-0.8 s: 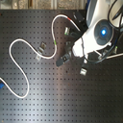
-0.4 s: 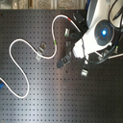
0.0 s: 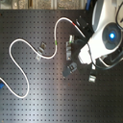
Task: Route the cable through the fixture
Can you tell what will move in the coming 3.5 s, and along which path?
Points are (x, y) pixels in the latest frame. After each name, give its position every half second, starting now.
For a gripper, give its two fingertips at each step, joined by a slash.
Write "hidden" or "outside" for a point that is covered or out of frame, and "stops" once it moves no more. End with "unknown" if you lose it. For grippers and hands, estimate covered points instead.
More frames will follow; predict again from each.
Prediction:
robot's right gripper: (90, 49)/(91, 49) (96, 53)/(97, 52) (104, 52)/(105, 51) (107, 51)/(108, 50) (104, 51)/(104, 49) (100, 51)/(100, 50) (98, 48)/(98, 47) (96, 46)/(96, 45)

